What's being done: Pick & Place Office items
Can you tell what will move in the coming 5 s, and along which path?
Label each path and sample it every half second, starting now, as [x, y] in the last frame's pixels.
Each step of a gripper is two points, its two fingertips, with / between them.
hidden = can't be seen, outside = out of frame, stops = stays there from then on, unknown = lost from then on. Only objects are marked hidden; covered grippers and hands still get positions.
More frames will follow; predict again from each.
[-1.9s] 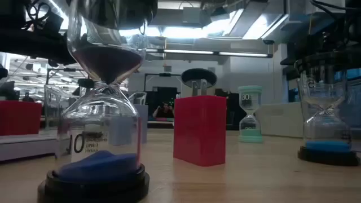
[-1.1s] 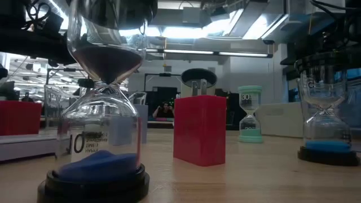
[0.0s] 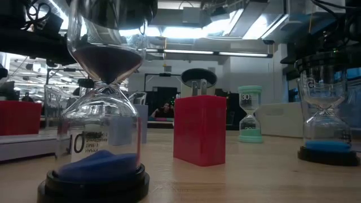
robot's left gripper: [93, 59]/[98, 57] [93, 52]/[98, 52] [91, 44]/[96, 46] [91, 45]/[96, 46] [91, 45]/[96, 45] [91, 45]/[96, 45] [91, 45]/[96, 45] [90, 48]/[95, 48] [88, 49]/[94, 50] stops
robot's right gripper: [280, 62]/[289, 74] [280, 61]/[289, 75] [277, 44]/[280, 60] [275, 32]/[277, 49] [255, 28]/[253, 46] [237, 23]/[231, 39] [243, 45]/[235, 63] [254, 71]/[236, 82] [254, 86]/[235, 97] [254, 99]/[236, 106] [248, 101]/[239, 105]

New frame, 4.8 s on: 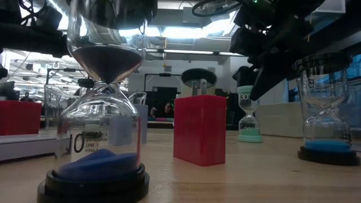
small mint green hourglass: [249, 114] [245, 109] [248, 100] [270, 96] [294, 95] hidden hidden hidden hidden hidden hidden
robot's left gripper: [86, 50]/[93, 51] [86, 50]/[93, 51] [86, 51]/[93, 52] [86, 51]/[93, 52] [86, 52]/[93, 52] [86, 52]/[93, 53] [87, 53]/[93, 54] [87, 53]/[93, 54] [87, 53]/[93, 54] [87, 55]/[93, 56] [87, 65]/[93, 64]
robot's right gripper: [250, 100]/[238, 105] [248, 100]/[239, 104] [244, 89]/[244, 91] [263, 74]/[269, 76] [285, 94]/[295, 94] [288, 106]/[298, 106] [286, 108]/[298, 107] [285, 107]/[297, 106] [264, 75]/[276, 80] [252, 40]/[248, 53] [258, 41]/[249, 66]

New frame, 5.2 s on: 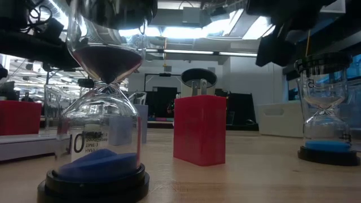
black hourglass with light blue sand: [325, 109] [325, 109] [325, 109] [325, 109] [325, 109] [312, 105] [309, 106] [294, 109] [293, 109] [291, 109] [289, 109]
robot's right gripper: [274, 25]/[259, 65] outside/[272, 46] [327, 13]/[277, 52] [360, 65]/[286, 80] [342, 78]/[294, 86] [330, 79]/[295, 85] [326, 78]/[294, 84] [322, 77]/[291, 88] [309, 62]/[274, 84] [291, 76]/[262, 92] [290, 81]/[261, 94]

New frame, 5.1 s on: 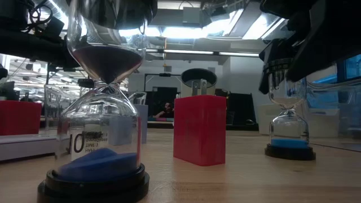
black hourglass with light blue sand: [288, 109] [287, 94] [285, 79] [283, 73] [279, 103] [277, 108] [275, 113] stops
robot's left gripper: [94, 63]/[98, 60] [94, 63]/[98, 60] [94, 63]/[98, 60] [94, 63]/[98, 60] [94, 63]/[98, 60] [93, 63]/[98, 61] [92, 63]/[97, 61] [92, 63]/[97, 61] [94, 63]/[99, 60] [103, 55]/[104, 49] [117, 54]/[116, 45]
robot's right gripper: [288, 81]/[262, 93] [280, 81]/[264, 92] [259, 55]/[264, 57] [276, 66]/[286, 67] [271, 96]/[283, 98] [268, 104]/[281, 105] [263, 106]/[276, 107] [262, 104]/[277, 106] [250, 73]/[264, 77] [246, 61]/[257, 66] [246, 60]/[257, 65]

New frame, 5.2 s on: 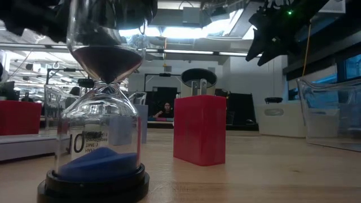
lavender wall charger: [129, 122] [129, 122] [129, 122] [129, 122] [129, 122] [122, 121] [115, 121] [110, 122] [111, 118] [130, 95] [133, 63]
robot's left gripper: [126, 56]/[124, 47] [152, 69]/[152, 61] [151, 94]/[157, 83] [150, 100]/[157, 97] [140, 102]/[152, 99] [139, 109]/[150, 107] [133, 112]/[141, 111] [112, 116]/[116, 117] [112, 116]/[113, 117] [142, 85]/[142, 85] [136, 60]/[138, 61]

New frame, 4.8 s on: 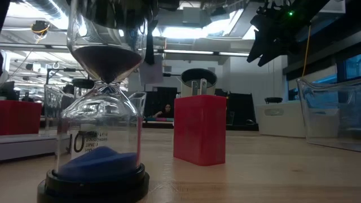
lavender wall charger: [151, 68] [107, 55] [86, 92] hidden hidden hidden hidden hidden hidden hidden hidden
robot's left gripper: [150, 63]/[151, 64] [102, 64]/[106, 65] [85, 100]/[90, 101] [88, 114]/[92, 115] [87, 114]/[92, 115] [102, 91]/[109, 90] [117, 80]/[120, 75] [126, 67]/[128, 59] [121, 66]/[121, 59] [120, 65]/[120, 58] [122, 65]/[124, 60]
robot's right gripper: [247, 62]/[258, 66] [247, 62]/[258, 65] [247, 61]/[259, 65] [247, 61]/[259, 65] [247, 61]/[259, 65] [247, 61]/[259, 65] [246, 62]/[257, 66] [210, 62]/[221, 73] [204, 70]/[211, 87] [225, 68]/[207, 65] [201, 66]/[213, 83]

